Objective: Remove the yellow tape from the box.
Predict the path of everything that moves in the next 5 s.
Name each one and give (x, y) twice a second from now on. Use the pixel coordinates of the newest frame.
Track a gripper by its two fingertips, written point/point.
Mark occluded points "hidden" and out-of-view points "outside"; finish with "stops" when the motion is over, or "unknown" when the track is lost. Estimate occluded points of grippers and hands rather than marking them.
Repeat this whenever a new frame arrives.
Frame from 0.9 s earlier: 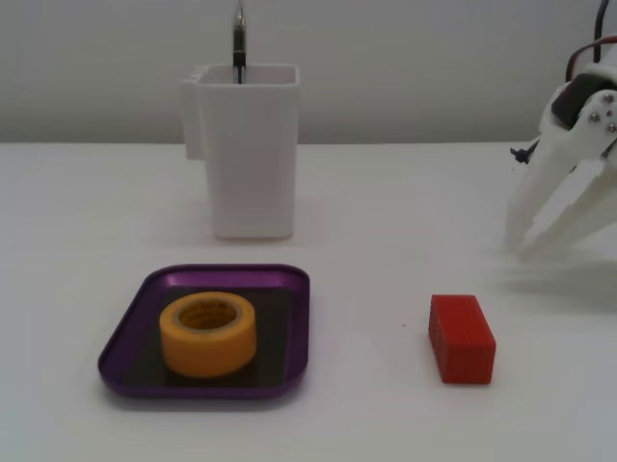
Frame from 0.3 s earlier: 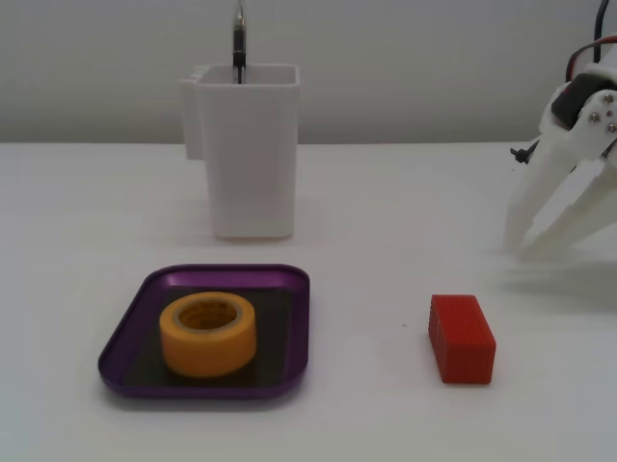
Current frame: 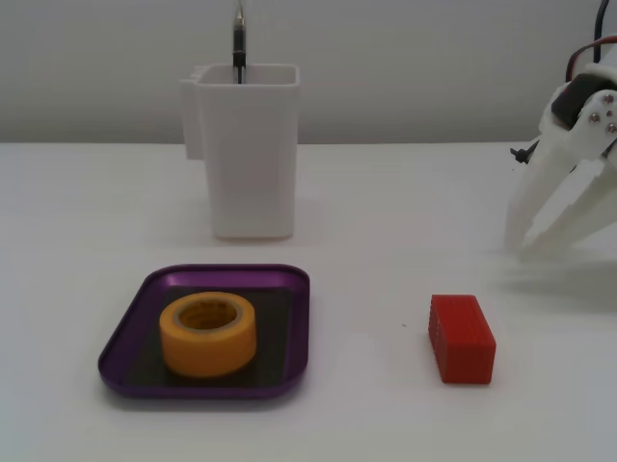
yellow tape roll: (208, 334) (208, 334) (208, 334) (208, 334) (208, 334) (208, 334) (208, 334) (204, 320) (185, 248) (257, 108) (340, 83)
white robot gripper: (511, 248)/(523, 258) (511, 248)/(523, 258) (512, 248)/(523, 258) (468, 126)/(483, 141) (393, 136)/(441, 149) (238, 235)/(306, 241) (224, 310)/(290, 304) (217, 316)/(278, 312) (205, 244)/(239, 253) (275, 104)/(305, 124) (356, 79)/(384, 102)

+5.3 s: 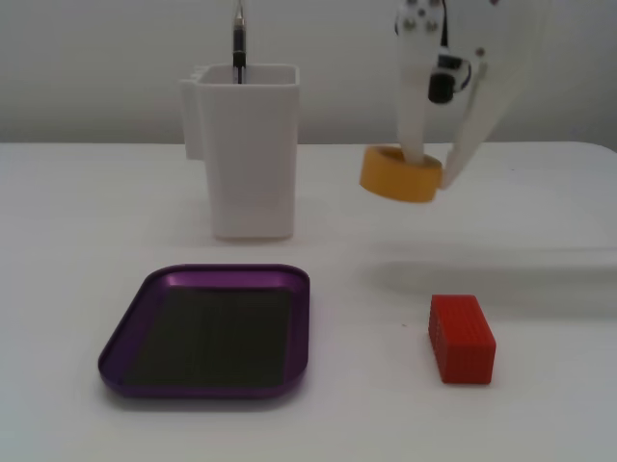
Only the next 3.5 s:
yellow tape roll: (401, 173) (438, 250) (436, 264) stops
white robot gripper: (415, 169)/(443, 187) (451, 247)/(479, 259) (431, 228)/(487, 236) (445, 93)/(501, 121) (493, 200)/(528, 230) (523, 249)/(540, 265) stops

